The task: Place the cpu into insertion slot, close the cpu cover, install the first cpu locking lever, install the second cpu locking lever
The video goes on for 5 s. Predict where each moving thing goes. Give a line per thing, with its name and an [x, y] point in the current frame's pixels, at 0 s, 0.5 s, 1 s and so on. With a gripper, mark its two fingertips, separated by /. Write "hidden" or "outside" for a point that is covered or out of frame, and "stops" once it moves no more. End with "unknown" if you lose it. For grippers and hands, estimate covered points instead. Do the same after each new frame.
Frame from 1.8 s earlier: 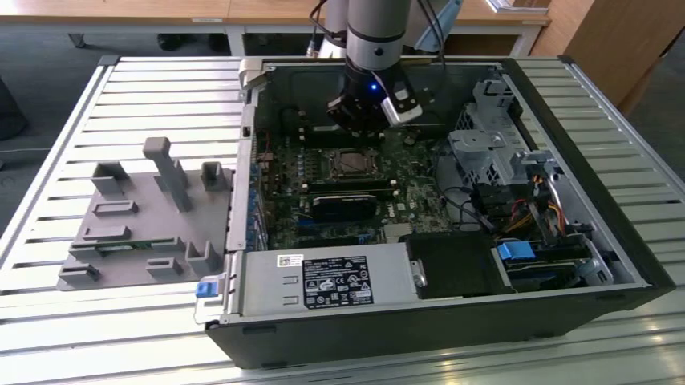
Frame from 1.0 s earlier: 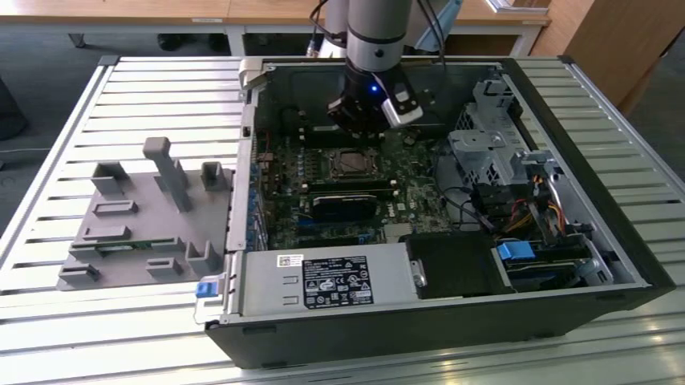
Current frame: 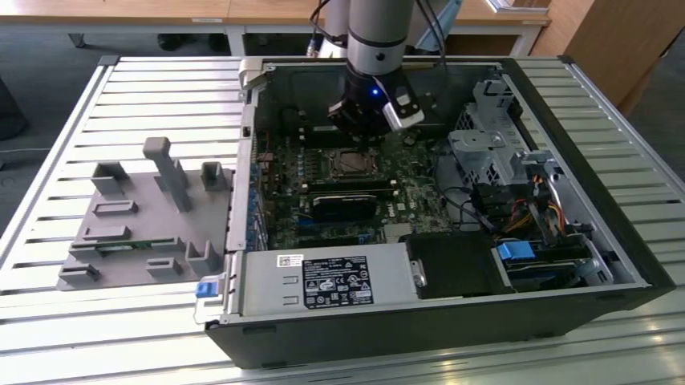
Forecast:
gripper: [362, 155]/[361, 155] [362, 157]/[362, 157] [362, 156]/[362, 156] [363, 151]/[363, 151] [363, 150]/[363, 150] [364, 153]/[364, 153] [365, 157]/[365, 157] [366, 161]/[365, 161] [366, 163]/[366, 163] stops

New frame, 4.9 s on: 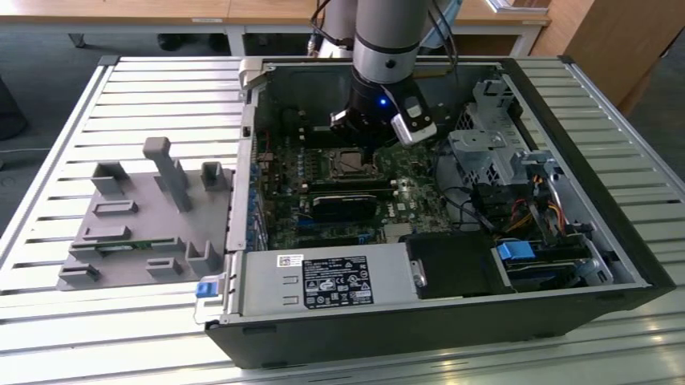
gripper: [366, 167]/[366, 167] [366, 168]/[366, 168] [366, 168]/[366, 168] [367, 171]/[367, 171] [363, 174]/[363, 174] [354, 176]/[354, 176] [350, 177]/[349, 177] [349, 178]/[348, 178] [348, 180]/[347, 180] [345, 179]/[345, 179] [339, 181]/[339, 181]

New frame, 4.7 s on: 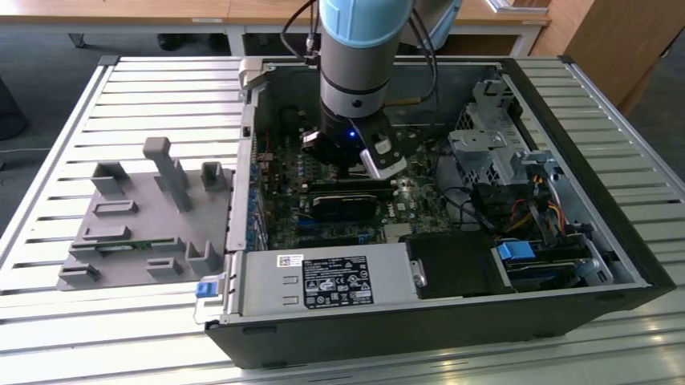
gripper: [343, 180]/[343, 180] [338, 182]/[338, 182] [337, 184]/[337, 184] [334, 184]/[334, 184] [332, 185]/[332, 185] stops

